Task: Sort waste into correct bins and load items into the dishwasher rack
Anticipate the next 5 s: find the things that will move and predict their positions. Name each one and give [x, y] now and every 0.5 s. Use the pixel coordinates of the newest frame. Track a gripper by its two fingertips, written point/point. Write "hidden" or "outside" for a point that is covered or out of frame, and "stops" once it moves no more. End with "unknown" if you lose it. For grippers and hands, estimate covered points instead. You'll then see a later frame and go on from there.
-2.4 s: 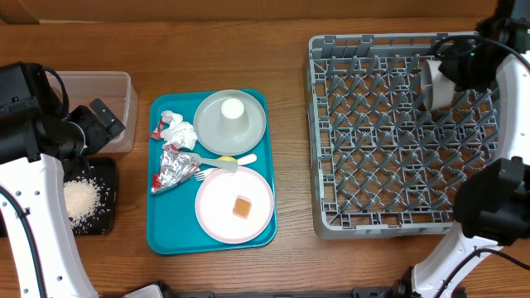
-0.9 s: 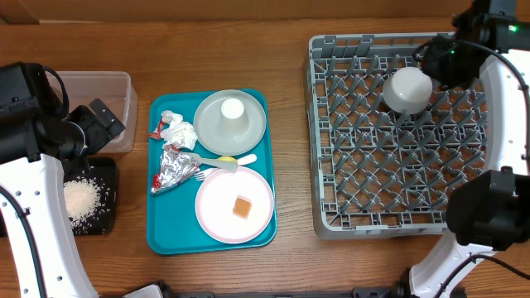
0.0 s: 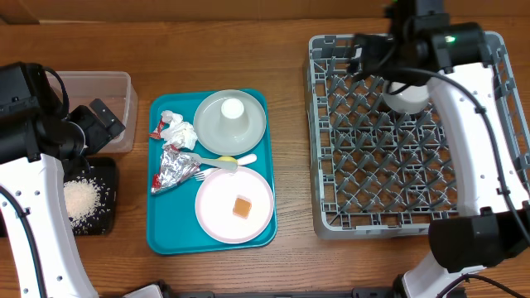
robot's left gripper: [78, 158]/[116, 125] [78, 158]/[116, 125] [103, 160]/[134, 123] [152, 187]/[192, 162] [164, 205]/[204, 188] [173, 218]/[206, 204] [175, 216]/[206, 203] [179, 219]/[208, 206] [181, 220]/[207, 209] [178, 222]/[206, 211] [200, 203]/[235, 198]
robot's right gripper: [349, 60]/[393, 68] [382, 57]/[427, 71] stops

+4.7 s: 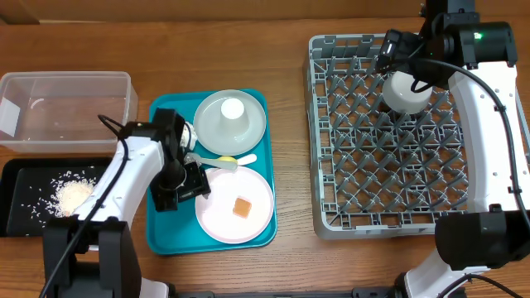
robot's left gripper: [177, 209]/[206, 198] [224, 206]/[262, 210] [243, 207]/[273, 223] [253, 212]/[281, 231] [246, 215]/[273, 233] [255, 218]/[280, 238] [250, 218]/[273, 236] [249, 221]/[270, 238] [251, 220]/[271, 235] [239, 219]/[259, 233] [251, 225]/[257, 229]

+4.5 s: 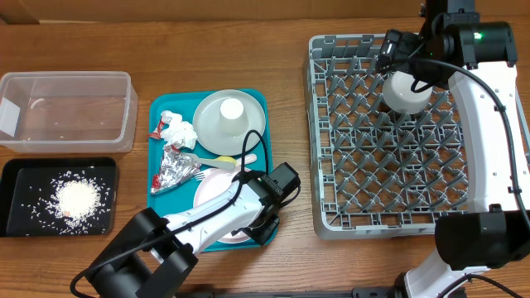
pink plate: [233, 204] [229, 202] [225, 200] [233, 195] [235, 196] [203, 187] [169, 181] [123, 185] [91, 182] [73, 171] [62, 168]
orange food square: hidden hidden hidden hidden hidden hidden hidden hidden [84, 207] [70, 192] [66, 189]
grey plastic utensil: [209, 161] [202, 160] [195, 159] [195, 159] [195, 159] hidden hidden [195, 159] stops
robot's left gripper: [239, 219]/[259, 233] [251, 225]/[257, 229] [253, 221]/[254, 222] [261, 215]/[261, 215] [263, 213]/[263, 213] [262, 208]/[262, 208] [198, 177]/[198, 177] [157, 175]/[157, 175] [123, 163]/[123, 162] [93, 145]/[93, 145] [74, 147]/[74, 146]

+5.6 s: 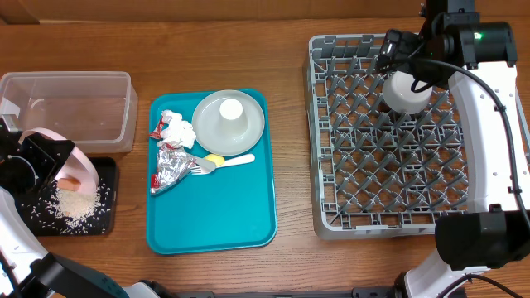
pink plate: [58, 163] [51, 162] [45, 164] [79, 140] [165, 156] [206, 185] [214, 201] [222, 207] [219, 206] stops
orange food square: [69, 184] [60, 186] [52, 222] stops
robot's left gripper: [71, 144]/[71, 144] [61, 145]/[61, 145] [51, 148]/[51, 148] [91, 130]/[91, 130] [201, 163]/[201, 163] [240, 187]/[240, 187] [250, 201]/[251, 201] [248, 203]/[259, 204] [224, 176]/[255, 178] [192, 162]/[236, 156] [153, 165]/[197, 154]

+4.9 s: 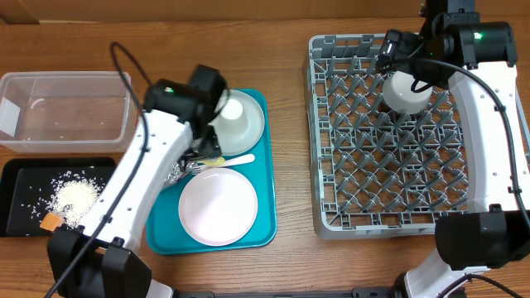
robot's left gripper: [155, 162]/[199, 154] [164, 168]/[208, 155] [172, 168]/[215, 154] [167, 158]/[210, 143] [175, 156]/[219, 147] [137, 152]/[180, 136] [130, 149]/[172, 132] [121, 152]/[162, 131] stops
robot's right gripper: [383, 57]/[427, 70] [383, 57]/[427, 70] [383, 57]/[427, 70] [383, 57]/[427, 70] [383, 57]/[427, 70] [383, 57]/[427, 70] [351, 69]/[390, 82] [269, 154]/[307, 140] [220, 191]/[251, 168] [227, 191]/[259, 175] [239, 191]/[253, 185]

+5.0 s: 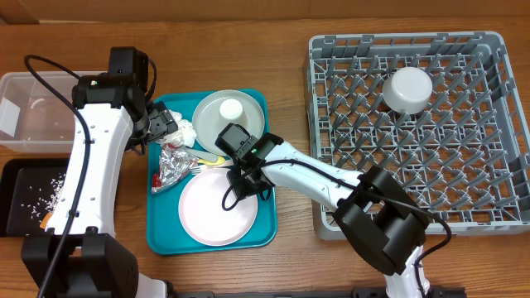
pink plate: [218, 206] [216, 207] [223, 199] [242, 179] [322, 120] [387, 68] [399, 61] [385, 71] [379, 82] stops
robot's right gripper: [239, 191]/[253, 185] [246, 189]/[246, 189] [259, 190]/[260, 190] [282, 167]/[282, 167] [363, 127]/[363, 127] [438, 70]/[439, 70] [440, 75]/[440, 75] [426, 78]/[426, 78] [371, 77]/[408, 79] [347, 38]/[393, 49] [288, 59]/[329, 62]

